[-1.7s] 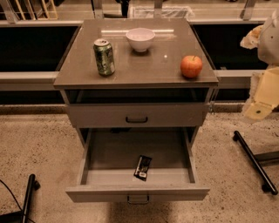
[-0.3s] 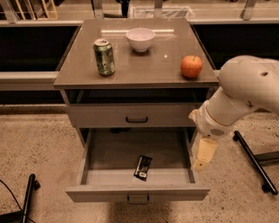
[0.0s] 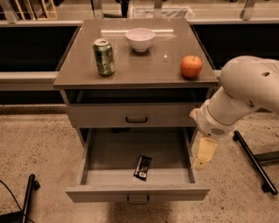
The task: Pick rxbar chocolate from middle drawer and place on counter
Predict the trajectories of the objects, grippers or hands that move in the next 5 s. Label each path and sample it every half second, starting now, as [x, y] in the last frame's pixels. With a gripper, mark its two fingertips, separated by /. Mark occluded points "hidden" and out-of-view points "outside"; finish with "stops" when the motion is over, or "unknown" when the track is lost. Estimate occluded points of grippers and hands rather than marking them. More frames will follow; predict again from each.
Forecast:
robot gripper with yellow fingers: [190, 115]/[197, 168] [163, 121]/[173, 172] [148, 127]/[161, 174] [138, 133]/[156, 177] [129, 139]/[151, 179] [128, 148]/[151, 185] [126, 150]/[154, 184] [125, 153]/[157, 182] [124, 154]/[158, 182] [126, 155]/[161, 177] [128, 157]/[164, 173]

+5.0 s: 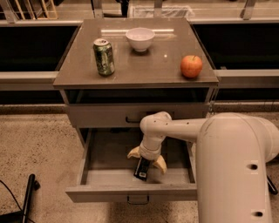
black rxbar chocolate bar: [143, 168] [143, 168] [143, 168] [143, 168] [143, 169] [141, 169] [139, 169] [136, 166] [131, 157] [125, 148] [131, 135]
robot gripper with yellow fingers: [128, 157]/[164, 173] [128, 161]/[165, 172] [129, 165]/[163, 172] [130, 167]/[160, 173] [131, 169]/[156, 173] [131, 169]/[151, 173] [130, 168]/[146, 172] [128, 164]/[141, 168] [122, 155]/[137, 159] [116, 145]/[132, 149] [121, 132]/[138, 137]

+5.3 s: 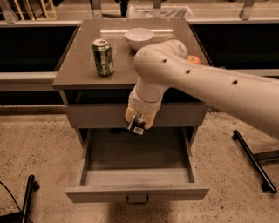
black rxbar chocolate bar: [138, 124] [137, 123] [134, 111] [130, 95] [131, 75] [135, 64] [141, 57] [144, 57] [144, 57] [143, 63] [142, 69]
robot gripper with yellow fingers: [128, 122]/[145, 128] [128, 121]/[145, 127] [124, 110]/[142, 114] [119, 94]/[139, 96] [121, 74]/[142, 76] [125, 62]/[146, 65] [132, 55]/[150, 61] [135, 54]/[153, 61] [135, 54]/[152, 61] [133, 53]/[155, 61] [126, 47]/[164, 62]

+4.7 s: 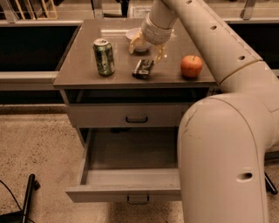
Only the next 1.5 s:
robot gripper with yellow fingers: [131, 53]/[157, 62] [124, 44]/[168, 62] [125, 33]/[175, 55] [129, 25]/[179, 48]

